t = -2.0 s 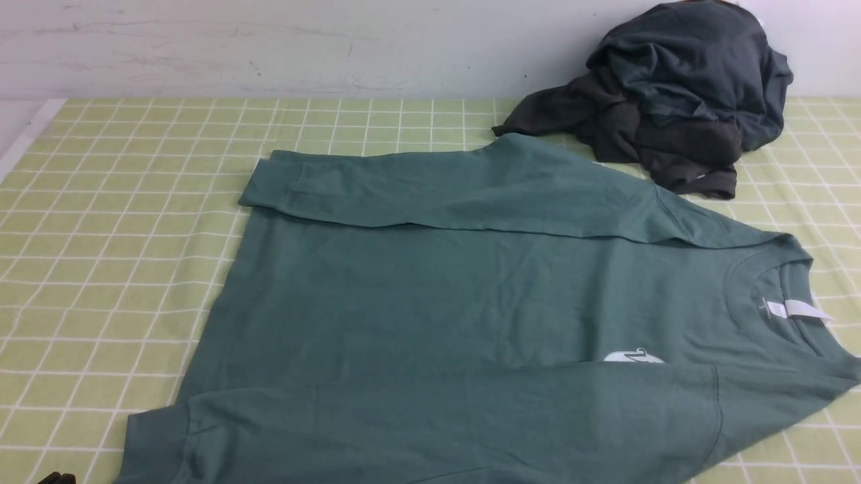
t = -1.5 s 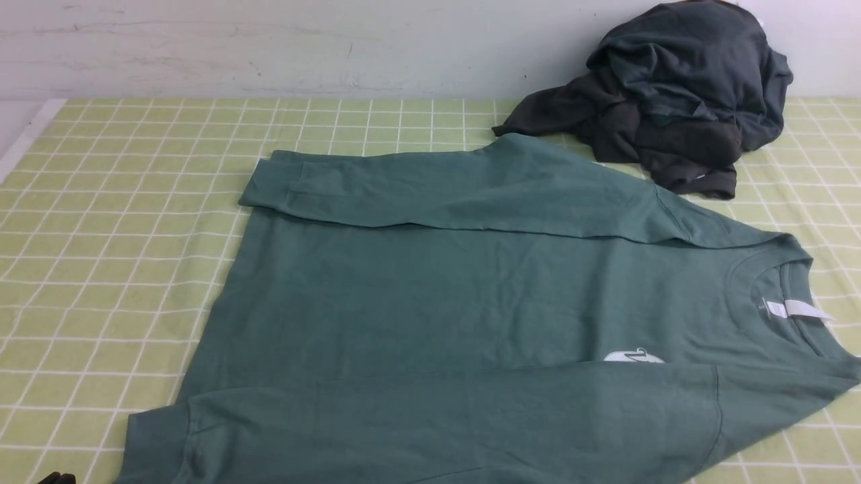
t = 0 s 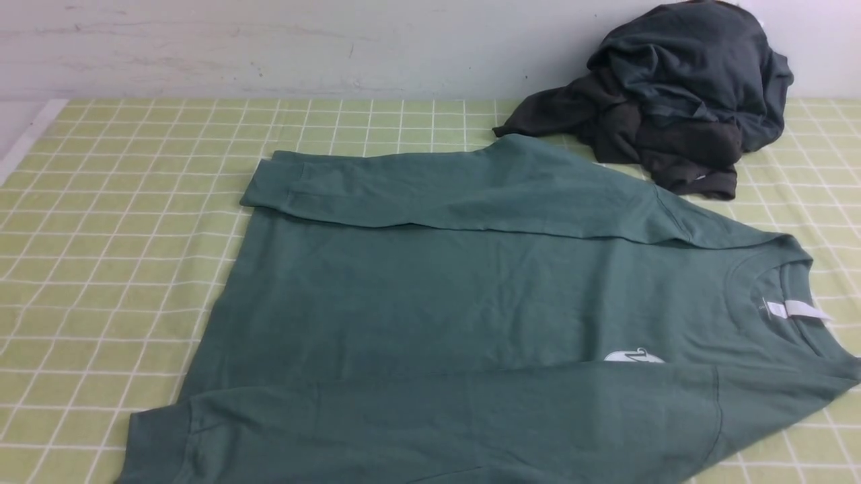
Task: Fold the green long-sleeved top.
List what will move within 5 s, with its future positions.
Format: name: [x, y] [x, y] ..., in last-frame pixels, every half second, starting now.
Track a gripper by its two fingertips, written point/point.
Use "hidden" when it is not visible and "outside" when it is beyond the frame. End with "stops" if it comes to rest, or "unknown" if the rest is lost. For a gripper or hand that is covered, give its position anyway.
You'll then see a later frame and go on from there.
robot's left gripper: outside [130, 300]/[130, 300] [116, 387]/[144, 384] [138, 428]/[161, 424] [171, 277]/[175, 277] [227, 210]/[231, 210] [243, 236]/[246, 236] [242, 245]/[245, 245] stops
robot's right gripper: outside outside [764, 377]/[764, 377] [736, 366]/[737, 366] [734, 365]/[734, 365] [729, 363]/[730, 363] [724, 377]/[736, 376] [709, 366]/[736, 365] [713, 373]/[714, 373] [734, 365]/[743, 364] [723, 382]/[729, 381]

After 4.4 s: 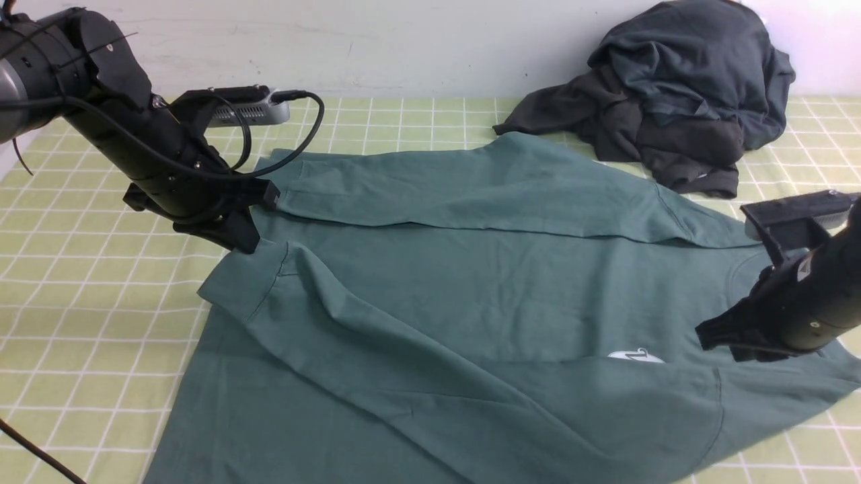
robot's left gripper: [245, 243]/[248, 244] [245, 243]/[248, 243] [247, 224]/[250, 224] [249, 200]/[273, 201] [245, 187]/[278, 183] [250, 162]/[252, 162] [228, 186]/[230, 186] [197, 331]/[213, 335] [191, 428]/[215, 471] outside [201, 443]/[201, 444]
robot's right gripper: [744, 351]/[746, 351] [716, 386]/[733, 384] [787, 328]/[789, 327] [787, 334]/[807, 332] [754, 308]/[784, 305] [761, 297]/[792, 293] [791, 327]/[833, 321] [768, 290]/[809, 284] [641, 374]/[666, 346] [633, 386]/[657, 356] [625, 370]/[650, 341]

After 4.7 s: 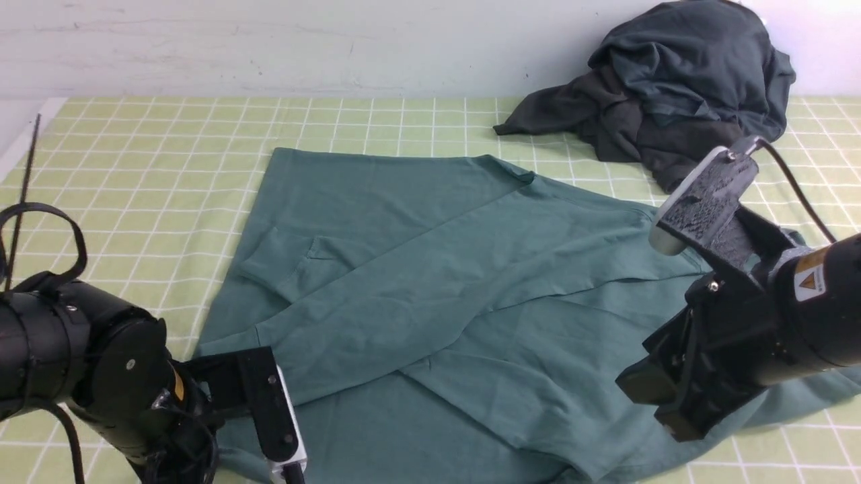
green long-sleeved top: [479, 331] [481, 330] [482, 329] [482, 329] [482, 329] [480, 330] [488, 271] [486, 235] [500, 229] stops
robot's left gripper: [200, 468]/[201, 473] [194, 445]/[194, 446] [187, 445]/[188, 446] [179, 446]/[180, 447] [183, 448]/[184, 449] [178, 460]/[179, 460] [210, 230]/[211, 231] [270, 123]/[271, 124] [292, 160]/[293, 160] [250, 121]/[283, 132] [243, 170]/[271, 169]
robot's right gripper: [632, 384]/[657, 354] [636, 402]/[655, 372] [769, 427]/[767, 385] [779, 417]/[779, 378] [764, 437]/[747, 400] [768, 425]/[768, 424] [738, 244]/[738, 243] [690, 206]/[691, 205] [682, 194]/[683, 194] [724, 188]/[752, 174] [663, 238]/[675, 236]

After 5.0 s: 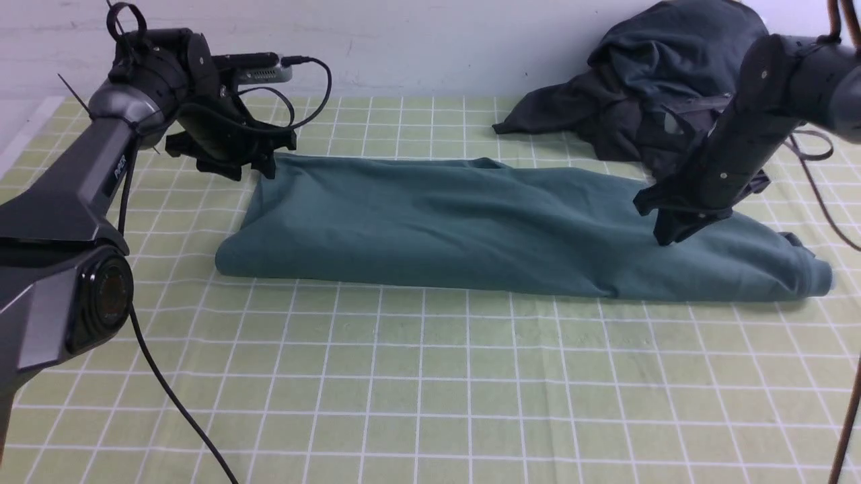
robot's left gripper: [243, 170]/[271, 169] [268, 185]/[269, 185] [256, 156]/[257, 156] [246, 160]/[263, 162] [262, 199]/[269, 199] [248, 177]/[248, 177] [228, 163]/[244, 166] [300, 179]/[319, 179] [198, 221]/[205, 223] [267, 254]/[272, 254] [243, 213]/[248, 212]
robot's right gripper: [663, 238]/[675, 236] [650, 242]/[659, 241] [648, 250]/[657, 248] [648, 257]/[656, 255] [647, 257]/[656, 255] [657, 257]/[666, 255] [684, 235]/[693, 232] [744, 255]/[753, 255] [822, 174]/[824, 174] [776, 252]/[776, 252] [802, 225]/[802, 225]

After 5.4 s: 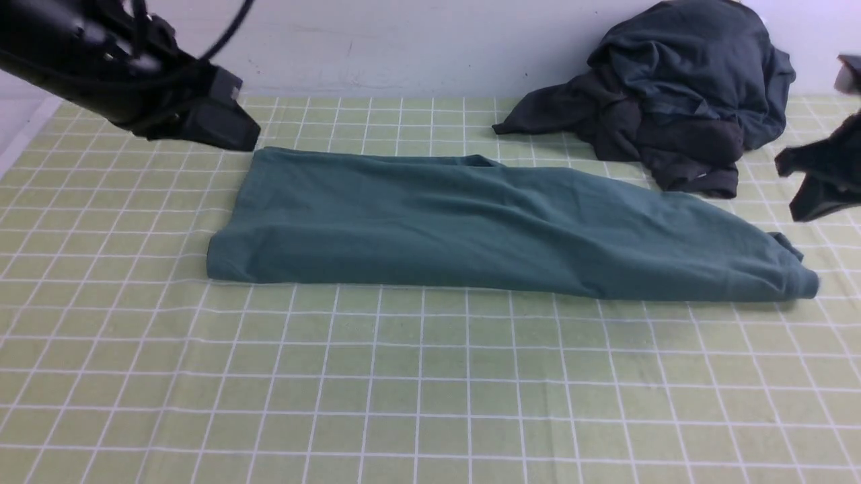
green long-sleeved top: [494, 226] [493, 226] [491, 226] [582, 232] [554, 233] [543, 242] stops
robot's left gripper: [238, 134]/[244, 135] [63, 310]/[71, 314] [65, 396]/[74, 400] [69, 377]/[78, 380] [69, 370]/[78, 373] [69, 370]/[78, 373] [68, 366]/[77, 369] [13, 387]/[24, 392] [52, 452]/[61, 456] [53, 454]/[63, 459] [55, 458]/[65, 463]
robot's right gripper: [797, 221]/[799, 221] [767, 273]/[812, 282] [772, 286]/[780, 288] outside [496, 153]/[498, 153] [406, 177]/[436, 169] [412, 257]/[421, 255] outside outside outside [778, 464]/[779, 463]

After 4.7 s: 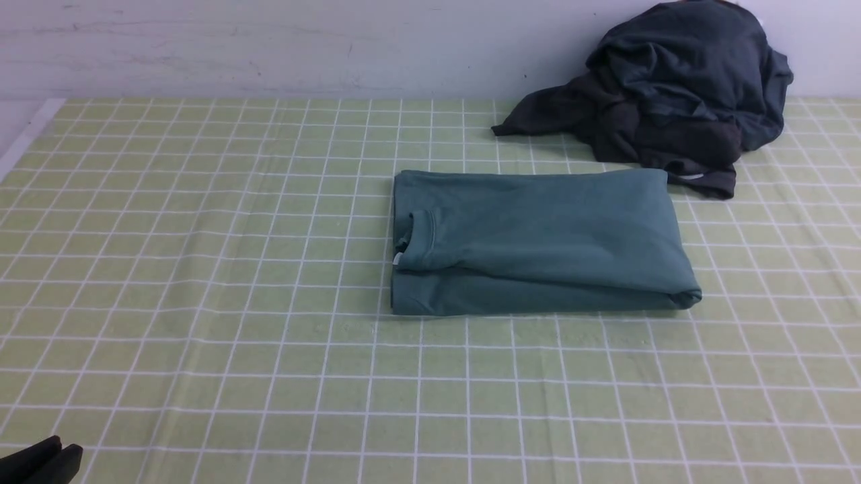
robot's left gripper: [55, 457]/[64, 462] [55, 458]/[65, 463] [56, 459]/[65, 464] [56, 460]/[66, 465] [57, 462]/[66, 466] [20, 452]/[30, 456] outside stops

